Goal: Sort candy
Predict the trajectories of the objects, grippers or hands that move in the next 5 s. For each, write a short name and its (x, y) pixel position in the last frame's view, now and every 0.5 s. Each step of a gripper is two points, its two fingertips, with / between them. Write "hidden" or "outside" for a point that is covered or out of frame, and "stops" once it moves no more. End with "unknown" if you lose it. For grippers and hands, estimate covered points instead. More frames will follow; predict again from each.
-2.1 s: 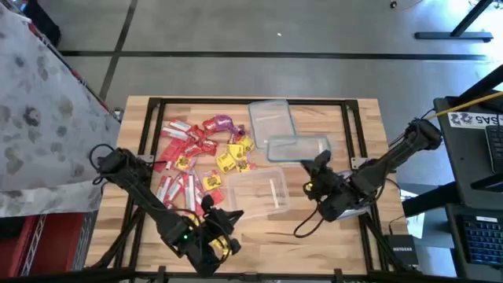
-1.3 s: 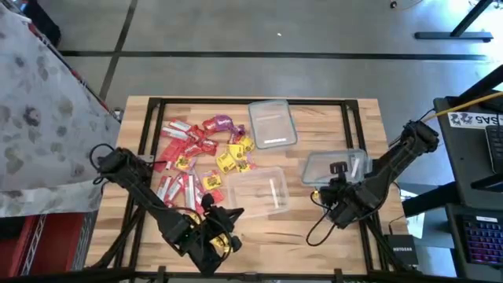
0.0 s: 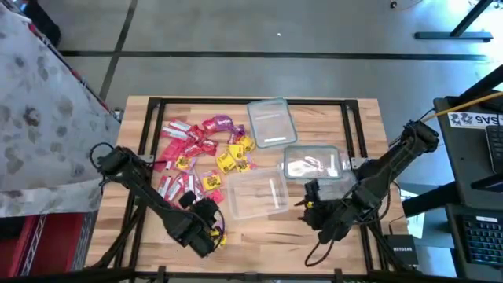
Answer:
red candy bar: (207, 202) (207, 202) (211, 202) (232, 195) (260, 195) (260, 203) stops
left gripper: (218, 214)/(206, 198) (213, 208)/(207, 194) (216, 204)/(214, 197) (235, 198)/(234, 191) (259, 198)/(258, 188) (255, 204)/(253, 187) (237, 205)/(231, 187) (209, 204)/(198, 188) (198, 200)/(188, 188) (196, 196)/(191, 190) (206, 197)/(202, 191)
right gripper: (298, 219)/(294, 205) (291, 231)/(286, 218) (289, 247)/(283, 234) (302, 247)/(297, 234) (308, 245)/(304, 231) stops

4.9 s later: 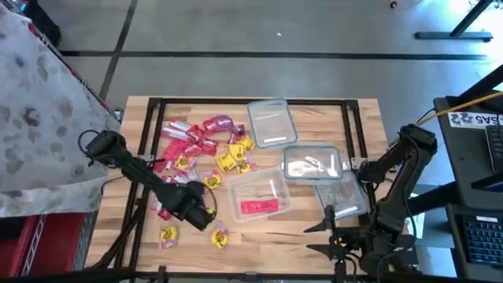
left gripper: (201, 197)/(197, 191) (224, 199)/(221, 193) (248, 201)/(244, 194) (246, 201)/(241, 192) (227, 199)/(220, 186) (213, 195)/(204, 180) (208, 190)/(201, 178) (209, 190)/(203, 181) (216, 193)/(208, 180) (217, 192)/(210, 180) (215, 187)/(211, 181)

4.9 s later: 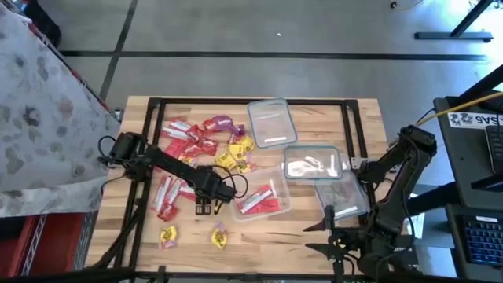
red and white candy bar: (190, 188) (192, 186) (193, 184) (193, 184) (193, 184) (193, 184) hidden hidden (199, 189) (230, 190) (256, 192)
left gripper: (212, 187)/(208, 181) (224, 188)/(221, 182) (259, 188)/(256, 182) (261, 192)/(257, 182) (240, 195)/(234, 184) (218, 197)/(211, 183) (207, 193)/(201, 183) (203, 191)/(199, 185) (215, 192)/(213, 186) (240, 194)/(237, 187) (261, 194)/(257, 185)

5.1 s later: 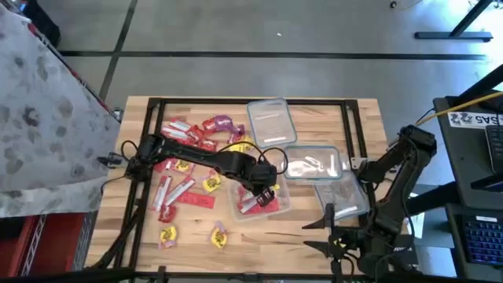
red candy bar: (195, 199) (195, 199) (195, 199) (195, 199) (217, 198) (246, 198) (260, 201) stops
left gripper: (262, 193)/(258, 182) (244, 184)/(240, 171) (211, 211)/(211, 196) (204, 205)/(204, 196) (222, 202)/(222, 195) (246, 201)/(245, 194) (259, 202)/(257, 192) (234, 199)/(227, 188) (207, 197)/(197, 185) (188, 194)/(177, 184) (185, 194)/(177, 189)

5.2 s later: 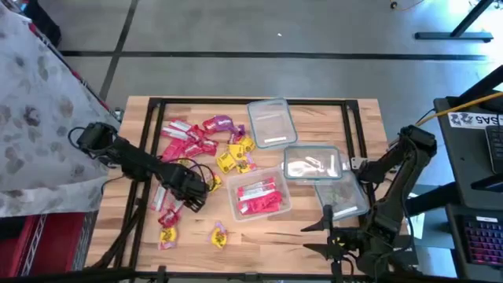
red and white candy bar: (181, 197) hidden hidden (258, 194) (258, 200) stops
red and white candy bar: (161, 193) (161, 193) (161, 193) (161, 193) (161, 193) (161, 193) (164, 194) (181, 197) (189, 197) (189, 197) (198, 194)
left gripper: (187, 195)/(182, 191) (210, 193)/(204, 188) (239, 193)/(234, 187) (246, 191)/(239, 183) (214, 188)/(203, 178) (181, 191)/(170, 185) (171, 190)/(164, 187) (192, 192)/(185, 187) (213, 189)/(203, 181) (198, 196)/(188, 188) (204, 192)/(198, 188)

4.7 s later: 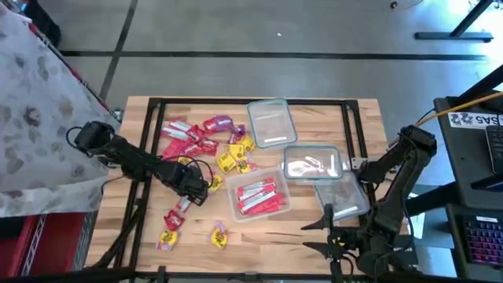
red and white candy bar: (189, 197) (204, 191) (251, 188) (257, 190) stops
red candy bar: (168, 156) (168, 156) (168, 156) (168, 156) (168, 156) (168, 157) (169, 160) (170, 163) (176, 166) stops
yellow candy packet: (183, 165) hidden hidden (183, 165) (183, 165) (184, 166) (185, 167) (186, 169) (187, 174) stops
left gripper: (196, 194)/(189, 189) (209, 190)/(204, 186) (251, 193)/(247, 186) (239, 178)/(232, 168) (218, 163)/(207, 153) (201, 156)/(191, 149) (193, 156)/(185, 150) (191, 159)/(185, 154) (215, 172)/(209, 167) (239, 184)/(234, 179) (256, 189)/(251, 182)

